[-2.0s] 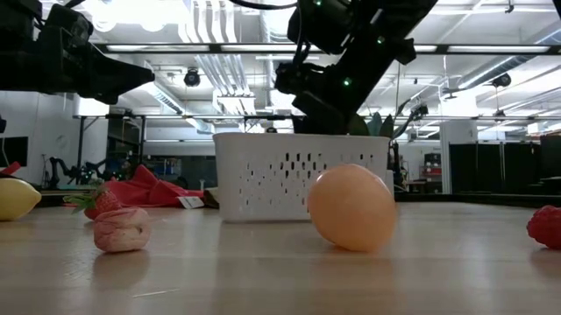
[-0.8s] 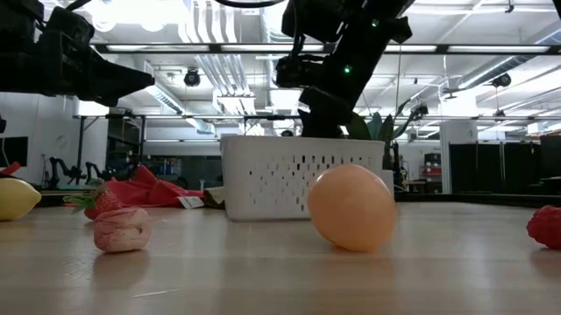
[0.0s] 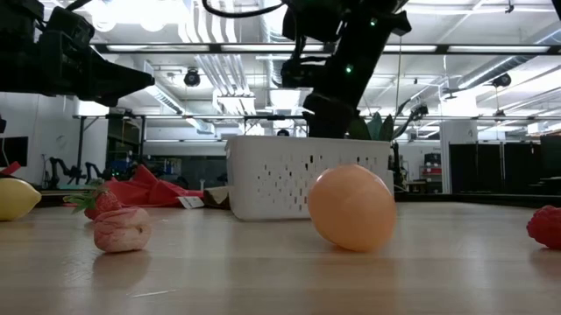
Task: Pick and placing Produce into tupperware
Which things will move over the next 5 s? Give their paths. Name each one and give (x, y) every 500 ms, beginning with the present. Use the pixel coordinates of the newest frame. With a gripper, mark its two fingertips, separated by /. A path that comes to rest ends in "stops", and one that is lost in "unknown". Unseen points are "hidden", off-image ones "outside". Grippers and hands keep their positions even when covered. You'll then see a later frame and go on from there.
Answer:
red raspberry: (553, 227) (553, 227) (553, 227) (553, 227) (553, 227) (553, 227) (553, 227) (554, 227) (554, 227) (509, 191) (383, 97)
robot's right gripper: (306, 165)/(312, 157) (297, 100)/(309, 107) (350, 48)/(372, 72) (430, 44)/(460, 76) (499, 134)/(522, 147) (549, 230)/(558, 216) (559, 253)/outside (559, 258)/(558, 242) (559, 255)/(557, 246) (514, 211)/(515, 208) (364, 85)/(369, 91)

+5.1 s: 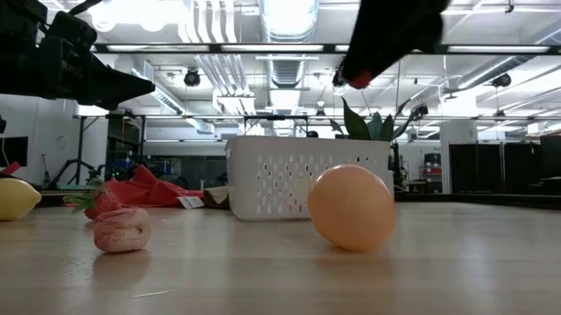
red raspberry: (355, 76) (325, 115) hidden hidden hidden hidden hidden hidden hidden hidden hidden
peach-colored oval fruit: (352, 208) (352, 208) (352, 208) (352, 208) (352, 208) (352, 208) (352, 208) (352, 208) (358, 209) (373, 210) (387, 207)
robot's right gripper: (348, 79)/(353, 85) (319, 118)/(323, 120) (323, 142)/(327, 142) (326, 163)/(330, 162) (325, 164)/(331, 163) (308, 132)/(314, 134) outside/(298, 18) outside/(310, 43) (334, 95)/(321, 129) (359, 197)/(338, 200) (375, 223)/(351, 217)

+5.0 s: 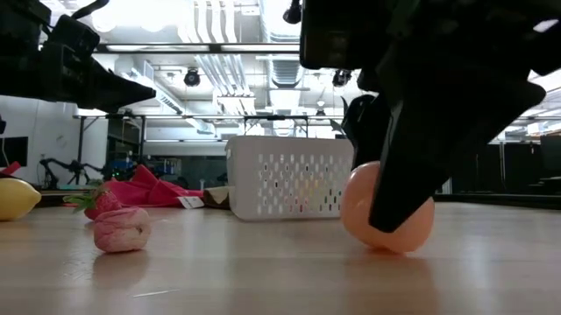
peach-colored oval fruit: (387, 207) (398, 206) (398, 206) (389, 202) (386, 199) (370, 162) (344, 100) (315, 78) (316, 114) (329, 135) hidden
robot's right gripper: (375, 223)/(351, 217) (397, 243)/(366, 229) (396, 248)/(366, 232) (388, 244)/(370, 234) (388, 243)/(371, 234) (385, 235)/(369, 228) (346, 141)/(337, 153) (298, 87)/(299, 98) (308, 129)/(311, 131) (323, 152)/(325, 152) (326, 158)/(329, 157)

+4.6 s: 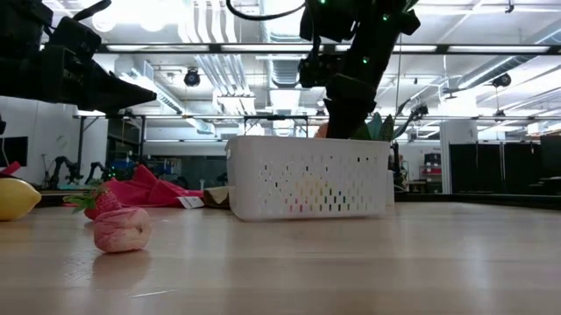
robot's left gripper: (153, 101)/(150, 100) (153, 101)/(150, 100) (153, 101)/(150, 100) (153, 101)/(150, 99) (153, 104)/(150, 103) (153, 103)/(151, 102) (153, 102)/(151, 100) (153, 102)/(150, 100) (156, 96)/(151, 92) outside (135, 64)/(125, 47)
robot's right gripper: (325, 156)/(328, 155) (326, 158)/(329, 156) (298, 126)/(303, 132) (310, 28)/(305, 45) (414, 7)/(403, 24) (405, 41)/(405, 41) (416, 43)/(416, 43) (426, 76)/(426, 76) (422, 69)/(422, 69) (422, 67)/(422, 67) (422, 63)/(422, 63)

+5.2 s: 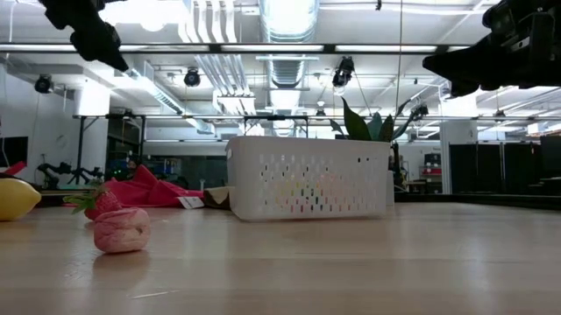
robot's left gripper: (129, 69)/(119, 52) (75, 107)/(61, 99) (36, 134)/(17, 140) (16, 133)/outside (6, 132)/outside (31, 140)/outside (36, 157)/outside (22, 191)/outside (15, 211)/outside (17, 214)/outside (11, 215)/outside
robot's right gripper: (422, 63)/(422, 63) (419, 69)/(419, 69) (419, 69)/(419, 69) (419, 69)/(419, 69) (419, 69)/(419, 69) (419, 70)/(419, 70) (419, 76)/(419, 76) stops

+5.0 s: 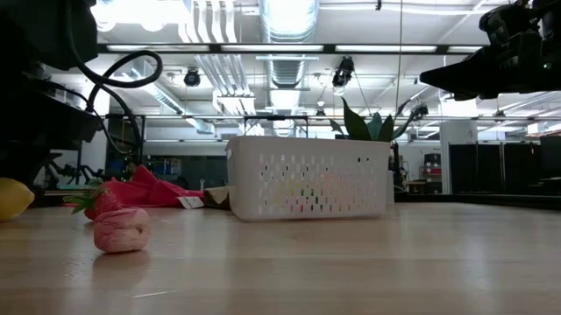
yellow lemon: (5, 199) (18, 198) (94, 148) (175, 104) (245, 97) (266, 123) (273, 135) hidden hidden hidden hidden
robot's left gripper: (11, 215)/outside (25, 209)/outside (81, 171)/(65, 176) (196, 99)/(193, 101) (260, 101)/(259, 104) (282, 137)/(280, 141) (281, 138)/(279, 144) (264, 125)/(260, 129) (189, 124)/(194, 114) (134, 166)/(146, 157) (104, 185)/(118, 181)

